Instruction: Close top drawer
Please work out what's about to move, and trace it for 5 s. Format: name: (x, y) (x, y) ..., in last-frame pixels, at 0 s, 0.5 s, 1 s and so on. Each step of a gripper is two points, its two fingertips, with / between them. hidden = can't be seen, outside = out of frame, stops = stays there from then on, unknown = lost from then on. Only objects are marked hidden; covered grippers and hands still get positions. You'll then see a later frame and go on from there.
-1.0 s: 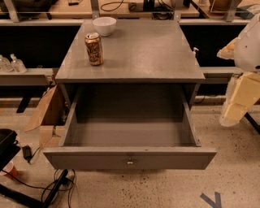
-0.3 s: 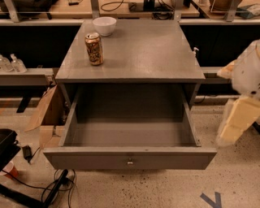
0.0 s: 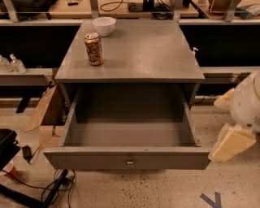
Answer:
gray wooden drawer: (130, 128) (130, 128) (130, 128) (130, 128) (130, 128) (130, 126) (129, 119) (130, 117) (130, 108) (131, 103) (131, 98)
white gripper with yellow fingers: (215, 104)/(212, 158) (211, 148)/(208, 173) (203, 185)/(203, 190) (197, 187)/(197, 192) (191, 190)/(191, 194) (182, 181)/(182, 186) (169, 167)/(171, 172) (167, 159)/(168, 163) (164, 154)/(165, 158) (161, 144)/(162, 147) (159, 137)/(160, 141)

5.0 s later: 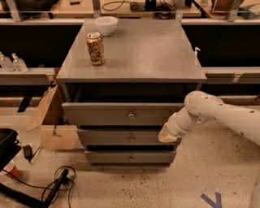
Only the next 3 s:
white gripper with yellow fingers: (159, 137)/(160, 141) (158, 125)/(159, 128) (161, 115)/(162, 119) (169, 110)/(170, 114) (184, 110)/(185, 114) (203, 108)/(205, 111) (232, 99)/(233, 103)

